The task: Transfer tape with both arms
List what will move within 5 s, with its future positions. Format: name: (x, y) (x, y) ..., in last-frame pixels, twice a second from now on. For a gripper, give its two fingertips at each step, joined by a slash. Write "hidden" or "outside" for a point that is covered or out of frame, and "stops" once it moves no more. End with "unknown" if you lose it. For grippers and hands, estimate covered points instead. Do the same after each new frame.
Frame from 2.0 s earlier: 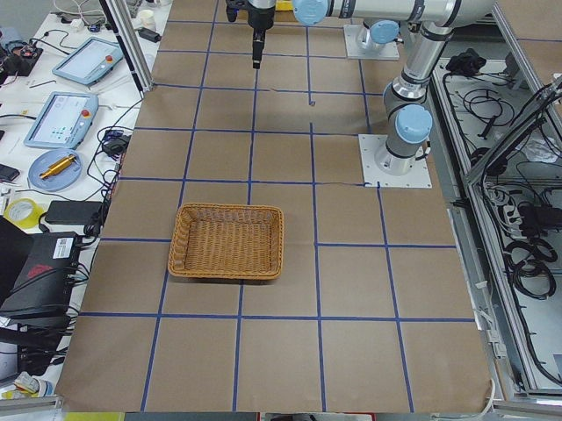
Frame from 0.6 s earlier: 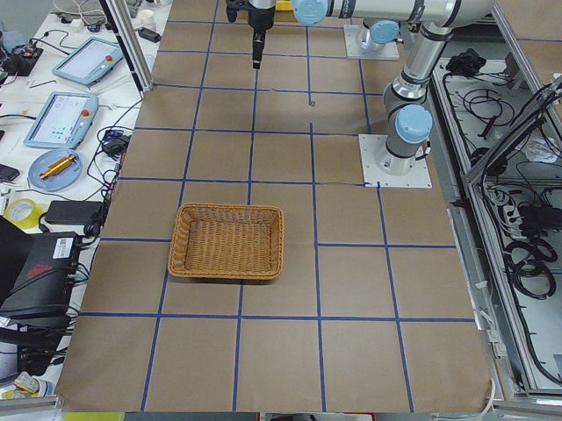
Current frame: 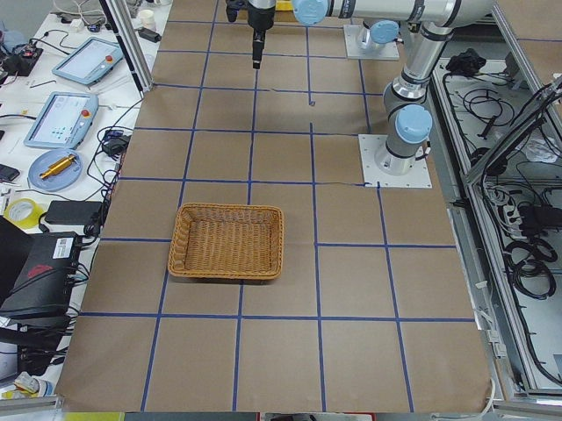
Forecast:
robot's right gripper: outside outside outside outside outside outside outside outside outside (266, 3)/(267, 1) (262, 46)/(263, 43)

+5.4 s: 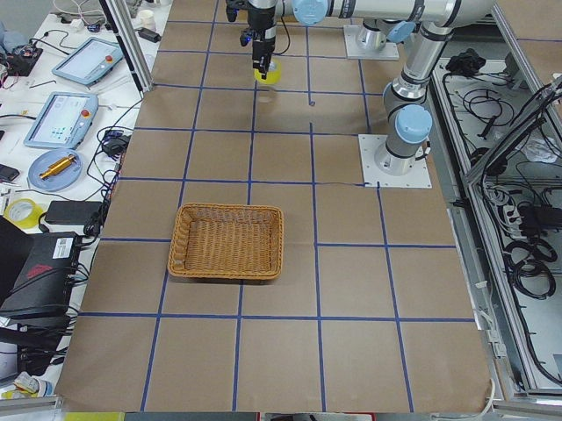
yellow tape roll: (267, 71) (268, 78) (270, 85) (270, 89) (270, 89) (270, 89) (270, 89) (270, 89) (267, 89) (262, 91) (246, 124)
robot's left gripper: (256, 69)/(258, 52) (256, 69)/(258, 52) (257, 70)/(259, 53) (264, 71)/(265, 55) (275, 83)/(274, 68) (276, 90)/(274, 74) (270, 100)/(269, 85) (268, 101)/(267, 92) (270, 100)/(269, 97) (263, 97)/(263, 94) (245, 100)/(245, 95)
robot's right gripper: (264, 80)/(266, 77) (267, 96)/(270, 92) (260, 79)/(266, 68) (257, 34)/(262, 24) (270, 3)/outside outside stops

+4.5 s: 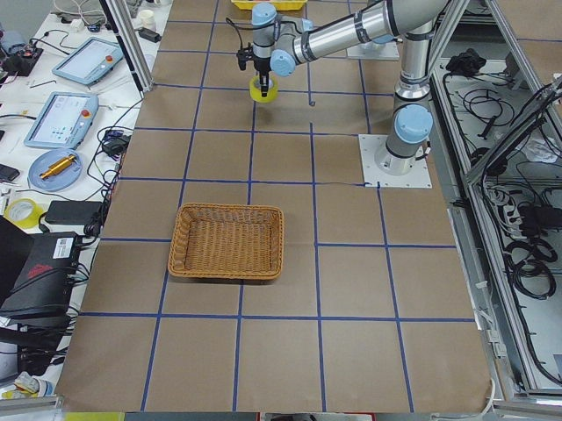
yellow tape roll: (263, 89) (247, 122) (231, 155) (221, 202) (219, 225) (220, 231) stops
robot's left gripper: (264, 97)/(264, 94) (246, 98)/(247, 94) (227, 157)/(228, 152) (213, 217)/(215, 212) (211, 243)/(214, 237) (213, 246)/(216, 239) (213, 227)/(221, 204) (226, 140)/(229, 119) (245, 81)/(247, 63) (251, 74)/(253, 56) (255, 71)/(256, 53)

